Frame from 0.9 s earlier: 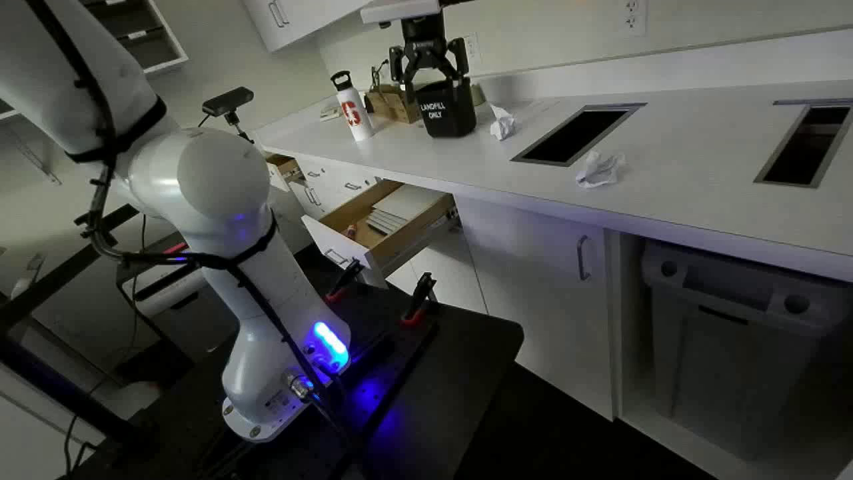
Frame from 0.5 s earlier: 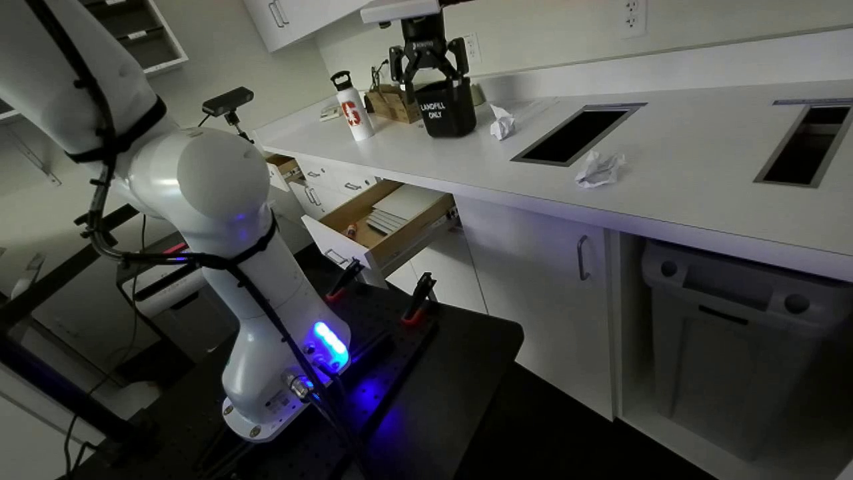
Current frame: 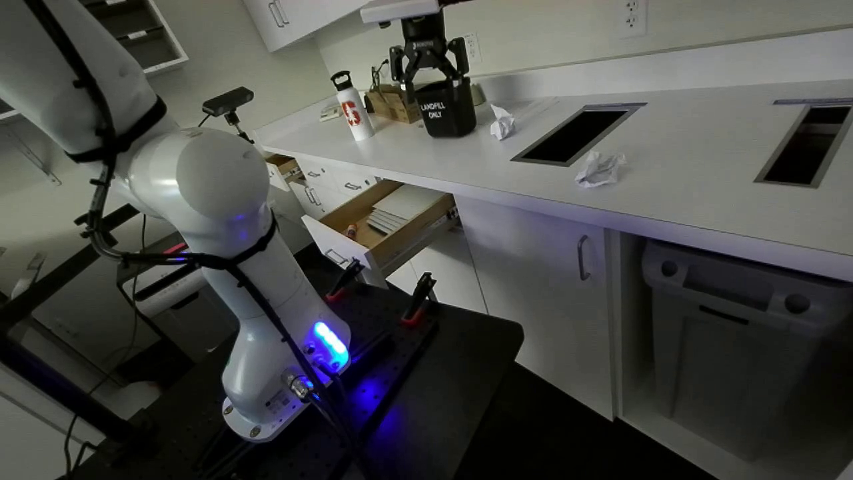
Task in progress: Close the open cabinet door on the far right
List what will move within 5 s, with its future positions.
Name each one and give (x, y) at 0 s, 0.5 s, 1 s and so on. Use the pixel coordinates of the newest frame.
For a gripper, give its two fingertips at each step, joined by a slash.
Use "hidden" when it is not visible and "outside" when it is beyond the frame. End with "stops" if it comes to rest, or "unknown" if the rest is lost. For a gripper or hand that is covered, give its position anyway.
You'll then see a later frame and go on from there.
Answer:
gripper: (453, 101)/(414, 103) (491, 102)/(454, 98) (552, 136)/(515, 120) (551, 140)/(518, 122) (568, 205)/(552, 164) (603, 269)/(613, 204) (645, 276)/(657, 207) (772, 326)/(798, 244) outside outside outside

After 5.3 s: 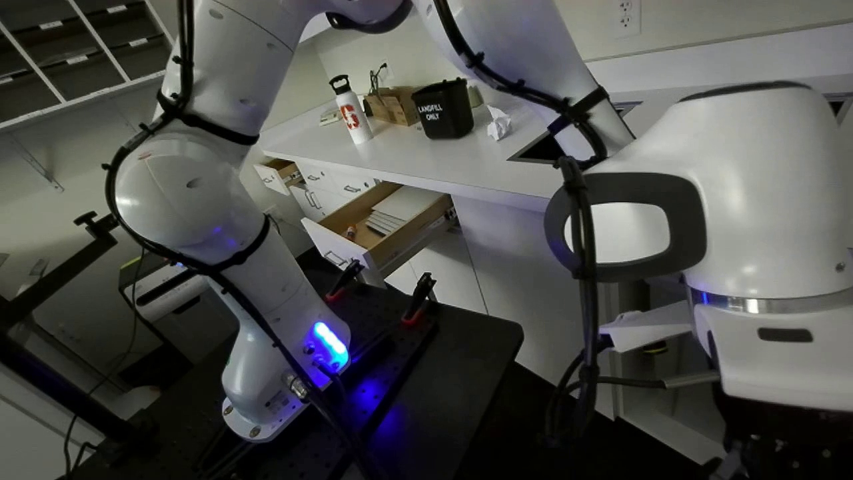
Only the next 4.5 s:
white cabinet door: hidden (793, 467) (740, 429) (723, 389) (722, 375) (724, 370) (725, 365) (725, 362) stops
gripper: outside outside (721, 409)/(721, 408) (687, 320)/(688, 320) (698, 281)/(698, 281) (702, 268)/(703, 268) (698, 268)/(698, 268) (679, 257)/(679, 257) (662, 244)/(662, 243) (657, 242)/(657, 241)

